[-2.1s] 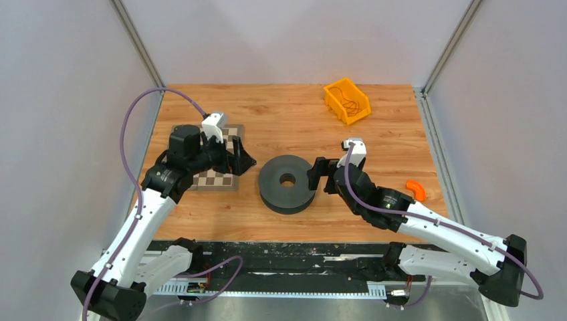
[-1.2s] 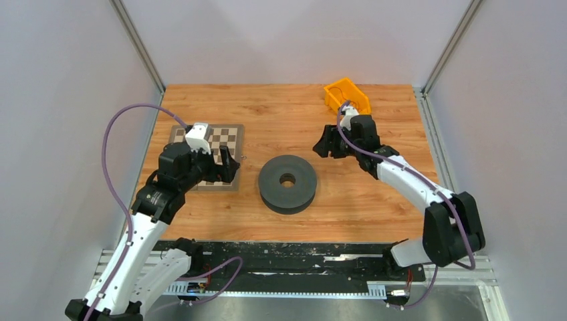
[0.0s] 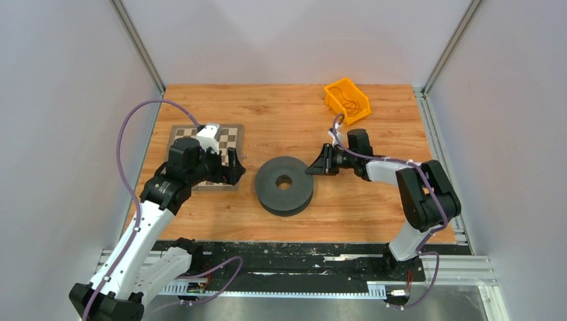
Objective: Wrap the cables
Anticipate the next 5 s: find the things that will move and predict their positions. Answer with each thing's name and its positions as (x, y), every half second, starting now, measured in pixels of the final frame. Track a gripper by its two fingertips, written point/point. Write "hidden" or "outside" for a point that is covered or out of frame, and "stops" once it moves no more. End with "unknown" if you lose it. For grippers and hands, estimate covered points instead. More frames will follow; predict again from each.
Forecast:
dark grey spool: (284, 185) (291, 183) (300, 177) (307, 173) (296, 165) (285, 161) (283, 164) (284, 166) (282, 167) stops
thin red cable: (349, 104) (349, 104) (349, 104) (349, 104) (349, 104) (349, 104) (349, 104) (349, 104) (349, 104) (348, 104) (363, 100)
robot's left gripper: (222, 165)/(244, 169) (234, 164)/(253, 174) (276, 178)/(291, 195) (293, 181)/(301, 192) (291, 180)/(291, 180) (267, 165)/(267, 165) (267, 160)/(272, 162) (267, 166)/(274, 170) stops
robot's right gripper: (306, 171)/(307, 171) (311, 158)/(312, 159) (323, 158)/(323, 158) (325, 158)/(325, 158) (326, 148)/(329, 154) (338, 124)/(347, 127) (343, 119)/(354, 120) (359, 107)/(367, 109) (357, 109)/(364, 111) (356, 107)/(360, 108) (362, 93)/(362, 93)

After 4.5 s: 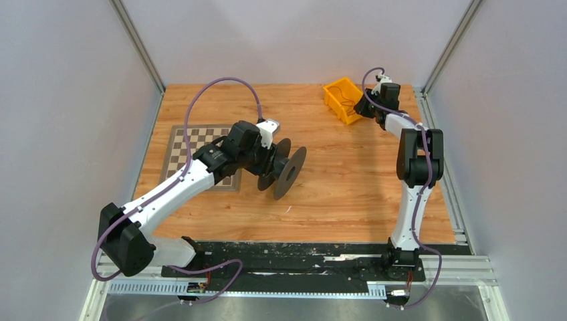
dark grey spool: (282, 168) (280, 170) (279, 172) (277, 175) (275, 178) (272, 182) (268, 188) (264, 194) (258, 202) (252, 210) (243, 221)
thin red cable: (348, 104) (363, 100) (378, 96) (371, 107) (354, 126) (354, 134) (345, 143) (342, 145) (328, 158) (322, 163) (322, 162)
robot's left gripper: (264, 164)/(273, 169) (263, 164)/(273, 169) (263, 164)/(273, 170) (260, 160)/(272, 166) (270, 128)/(285, 139) (309, 133)/(322, 147) (335, 147)/(343, 158) (326, 150)/(326, 150) (323, 136)/(323, 136) (320, 125)/(320, 125) (319, 128)/(319, 128)
robot's right gripper: (356, 107)/(359, 108) (362, 92)/(363, 92) (425, 10)/(426, 10) (391, 68)/(391, 68) (376, 70)/(376, 70) (381, 78)/(381, 78) (378, 88)/(379, 88) (397, 83)/(398, 83) (357, 120)/(371, 123) (332, 154)/(344, 145) (321, 145)/(332, 139)

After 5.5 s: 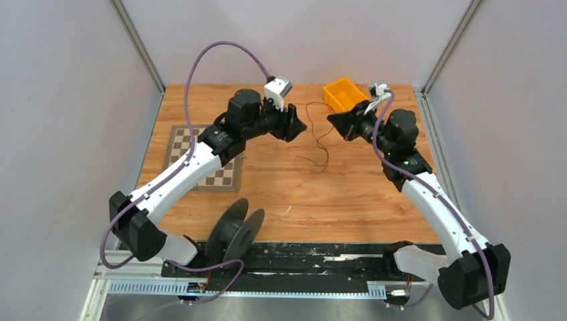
thin red cable: (318, 139) (321, 142) (326, 130) (326, 142) (327, 144) (324, 151) (316, 173) (304, 175) (296, 176) stops
robot's left gripper: (295, 119)/(307, 127) (295, 144)/(307, 154) (291, 143)/(304, 153) (294, 150)/(307, 148) (302, 159)/(309, 153) (304, 155)/(307, 152) (303, 151)/(303, 151) (291, 115)/(291, 115) (288, 130)/(288, 130) (287, 136)/(287, 136) (286, 138)/(286, 138)
robot's right gripper: (328, 117)/(328, 117) (329, 113)/(329, 113) (336, 107)/(336, 107) (338, 107)/(338, 107) (340, 111)/(340, 111) (339, 116)/(339, 116) (340, 123)/(341, 123) (342, 131)/(357, 123) (309, 143)/(316, 127) (292, 149)/(297, 135) (294, 138)/(295, 137)

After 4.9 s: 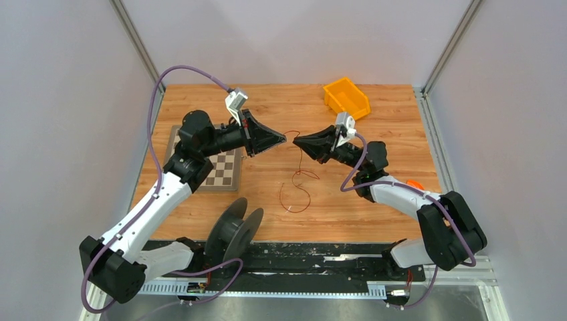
dark grey spool: (235, 232) (235, 232) (235, 232) (235, 232) (235, 232) (254, 206) (269, 185) (269, 179) stops
thin red cable: (298, 178) (297, 179) (297, 179) (305, 183) (309, 186) (340, 149) (338, 143) (288, 197) (289, 202) (290, 202) (288, 196)
robot's left gripper: (286, 138)/(286, 138) (284, 138)/(284, 138) (280, 140)/(282, 142) (233, 171)/(247, 175) (224, 210)/(230, 211) (245, 182)/(245, 182) (263, 166)/(266, 167) (244, 142)/(255, 143) (242, 163)/(254, 165) (248, 166)/(257, 169) (246, 164)/(257, 167)
robot's right gripper: (294, 139)/(295, 137) (292, 142)/(293, 138) (294, 139)/(294, 138) (313, 143)/(313, 143) (320, 147)/(320, 147) (377, 81)/(378, 81) (321, 128)/(322, 128) (269, 162)/(269, 162) (268, 164)/(268, 164) (269, 163)/(269, 163) (276, 146)/(276, 146)

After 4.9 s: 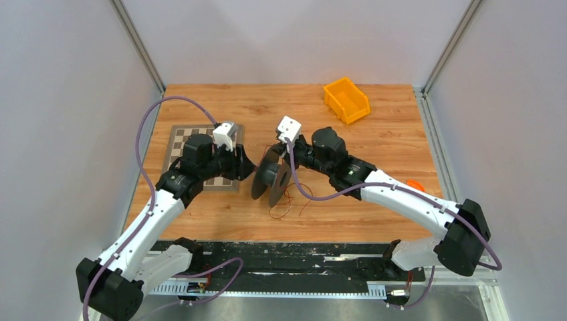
dark grey spool: (272, 176) (272, 176) (271, 178) (268, 183) (265, 184) (264, 190) (263, 197) (256, 188) (245, 171) (245, 175) (241, 173)
thin red cable: (288, 195) (290, 199) (291, 200) (291, 201) (292, 203) (293, 205) (294, 208) (293, 196) (284, 184) (283, 184) (289, 182)
robot's left gripper: (247, 165)/(257, 167) (246, 159)/(259, 164) (255, 161)/(268, 168) (257, 163)/(266, 167) (259, 167)/(262, 168) (258, 171)/(258, 171) (258, 176)/(258, 176) (249, 169)/(249, 169) (235, 151)/(235, 151) (233, 155)/(233, 155) (228, 153)/(228, 153)
robot's right gripper: (273, 148)/(273, 148) (281, 150)/(281, 150) (279, 151)/(279, 151) (279, 154)/(279, 153) (278, 156)/(278, 156) (282, 162)/(282, 162) (284, 168)/(284, 168) (286, 162)/(293, 153) (284, 183)/(293, 166) (275, 185)/(283, 169) (286, 172)/(286, 172)

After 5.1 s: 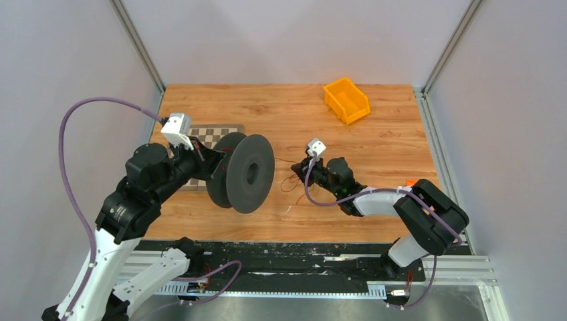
dark grey spool: (240, 172) (244, 161) (245, 149) (246, 149) (248, 149) (240, 140) (221, 132) (219, 149) (225, 165) (236, 181) (245, 184)
thin red cable: (291, 182) (285, 199) (277, 191) (282, 197) (280, 197) (280, 193) (272, 201) (283, 192) (283, 174) (280, 144) (280, 138)
robot's left gripper: (225, 152)/(225, 152) (224, 143)/(224, 143) (222, 134)/(222, 134) (222, 134)/(222, 134) (224, 134)/(224, 134) (218, 127)/(218, 127) (203, 118)/(203, 118) (202, 131)/(202, 131) (216, 145)/(216, 145) (232, 162)/(232, 162) (240, 166)/(240, 166)
robot's right gripper: (291, 166)/(292, 166) (279, 191)/(279, 190) (274, 207)/(275, 201) (287, 194)/(292, 180) (283, 196)/(286, 183) (282, 193)/(282, 193) (284, 210)/(284, 210) (292, 190)/(292, 189) (297, 166)/(297, 165) (286, 126)/(287, 125) (299, 122)/(299, 121)

